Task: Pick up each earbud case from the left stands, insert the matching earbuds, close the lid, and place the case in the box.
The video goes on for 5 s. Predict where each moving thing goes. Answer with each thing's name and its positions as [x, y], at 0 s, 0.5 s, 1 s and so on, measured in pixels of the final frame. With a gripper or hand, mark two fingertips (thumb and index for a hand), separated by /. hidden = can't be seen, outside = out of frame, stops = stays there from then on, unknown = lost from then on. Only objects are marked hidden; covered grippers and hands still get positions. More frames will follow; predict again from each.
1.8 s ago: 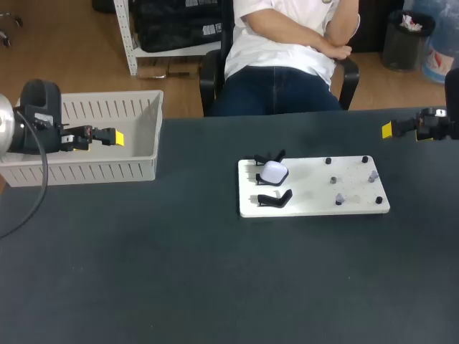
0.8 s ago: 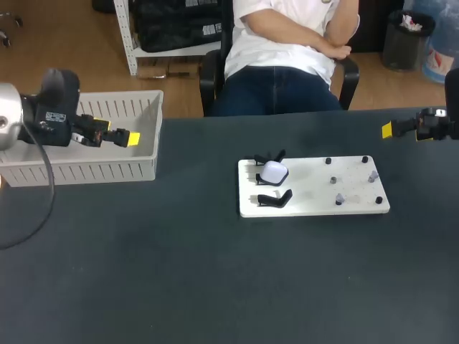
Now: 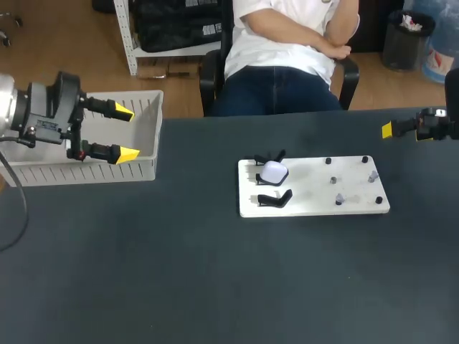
robot's left gripper: [132, 117]/[136, 152] [135, 124]/[138, 157] [175, 132]/[178, 165] [219, 142]/[220, 174] [228, 142]/[229, 172] [236, 148]/[238, 176] [248, 151]/[250, 180] [253, 155]/[257, 182] [263, 160]/[266, 186] [269, 167]/[271, 185] [273, 170]/[275, 184]

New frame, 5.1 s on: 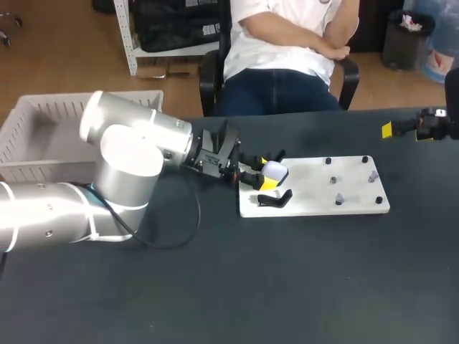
lavender earbud case: [274, 172] [274, 172] [274, 171] [280, 159] [286, 147] [292, 138] [300, 142] [305, 143] [299, 137] [293, 131] [288, 125]
robot's left gripper: [274, 171]/[276, 183] [275, 173]/[276, 182] [274, 174]/[275, 180] [269, 159]/[270, 166] [280, 146]/[281, 154] [293, 138]/[294, 146] [305, 144]/[306, 152] [309, 146]/[309, 154] [304, 141]/[304, 149] [292, 131]/[293, 139] [293, 128]/[294, 136]
robot's right gripper: [386, 134]/[417, 137] [386, 134]/[417, 137] [386, 134]/[417, 137] [386, 134]/[417, 137] [357, 151]/[387, 151] [332, 156]/[361, 154] [320, 155]/[348, 154] [316, 152]/[344, 151] [321, 142]/[350, 138] [335, 147]/[364, 137] [349, 154]/[383, 144]

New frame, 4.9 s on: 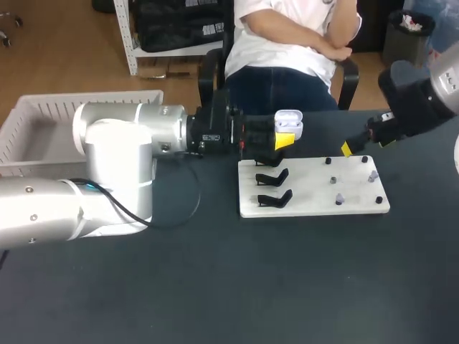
robot's right gripper: [347, 153]/[380, 143] [359, 162]/[394, 151] [374, 170]/[414, 155] [367, 178]/[406, 160] [368, 182]/[404, 164] [368, 182]/[392, 170] [371, 180]/[389, 172] [371, 180]/[386, 174] [371, 181]/[384, 175] stops

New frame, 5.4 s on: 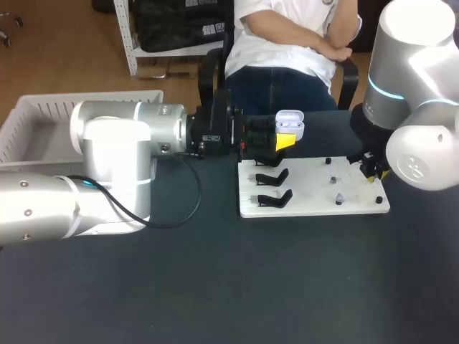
lavender earbud: [375, 175] [376, 163] [373, 158] [366, 154] [352, 151] [352, 155] [344, 140] [326, 121] [308, 115] [301, 118] [297, 118]
human hand: [344, 47]/[352, 51] [344, 47]/[352, 51] [344, 47]/[352, 50] [338, 44]/[346, 48] [325, 38]/[333, 41] [319, 34]/[327, 38] [328, 37]/[336, 41] outside outside outside outside
robot's right gripper: [372, 180]/[379, 177] [373, 168]/[381, 166] [365, 158]/[374, 156] [363, 158]/[372, 157] [350, 155]/[359, 157] [350, 159]/[357, 164] [342, 144]/[350, 150] [323, 122]/[332, 126] [306, 117]/[315, 120] [298, 119]/[306, 123] [294, 120]/[302, 124]

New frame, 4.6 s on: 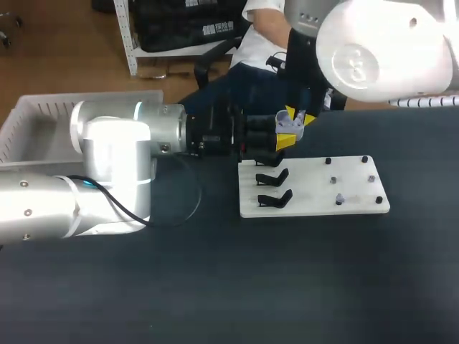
robot's right gripper: [299, 120]/[307, 123] [293, 120]/[301, 123] [294, 121]/[302, 124] [297, 121]/[305, 124] [294, 121]/[302, 124] [292, 121]/[301, 124] [294, 121]/[302, 124] [294, 122]/[302, 125] [294, 125]/[302, 128] [294, 126]/[302, 129] [290, 124]/[305, 129]

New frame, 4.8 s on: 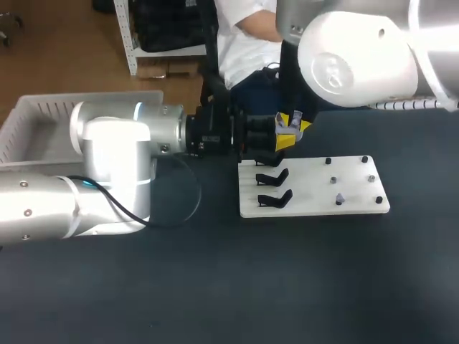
robot's right gripper: [293, 125]/[303, 129] [290, 121]/[306, 127] [301, 132]/[333, 142] [333, 173]/[367, 181] [332, 189]/[379, 201] [326, 196]/[370, 209] [323, 196]/[355, 206] [325, 196]/[357, 209] [330, 197]/[351, 205] [332, 199]/[349, 205] [335, 200]/[347, 204]

